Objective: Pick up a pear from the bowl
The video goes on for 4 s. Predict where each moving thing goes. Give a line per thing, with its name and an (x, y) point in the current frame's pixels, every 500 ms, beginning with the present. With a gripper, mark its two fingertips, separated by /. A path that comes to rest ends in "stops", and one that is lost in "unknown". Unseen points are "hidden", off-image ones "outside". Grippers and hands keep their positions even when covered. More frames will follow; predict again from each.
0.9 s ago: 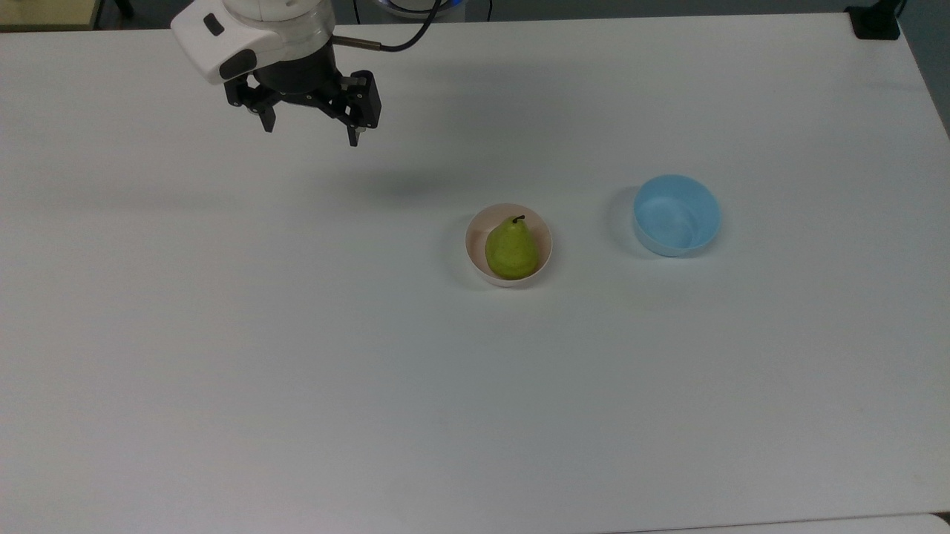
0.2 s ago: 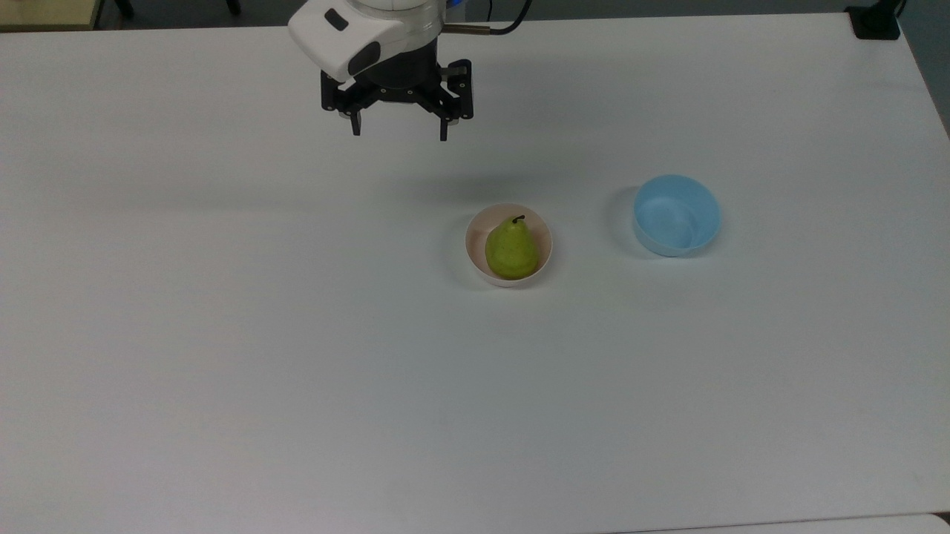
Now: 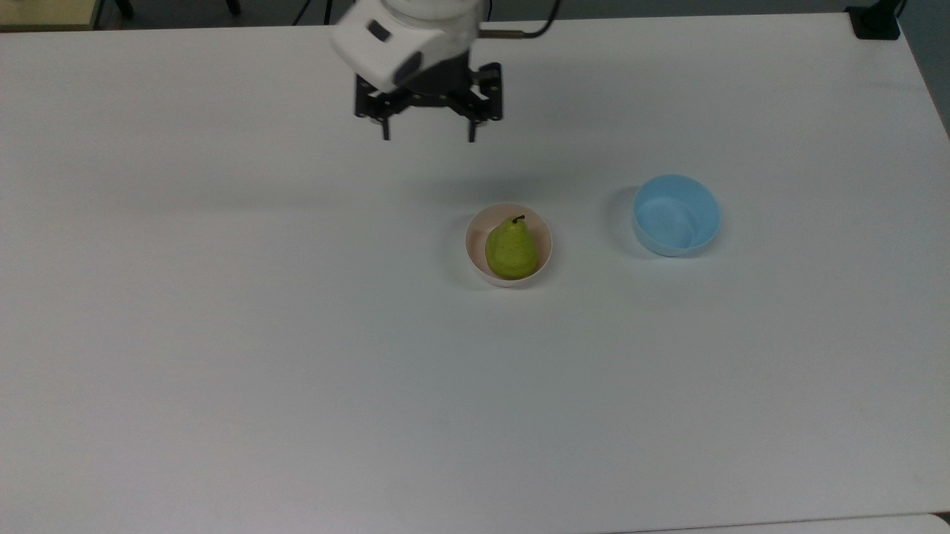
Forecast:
green pear: (512, 249) (512, 249) (512, 249) (513, 250) (514, 243) (479, 213) (344, 205) (340, 238) (346, 253)
gripper: (389, 134)/(466, 136) (457, 197)/(527, 192) (487, 243)/(551, 236) (495, 255)/(541, 249) (496, 255)/(539, 251) (458, 214)/(507, 212) (319, 204)/(369, 205) (317, 239)/(364, 239) (308, 249)/(374, 249)

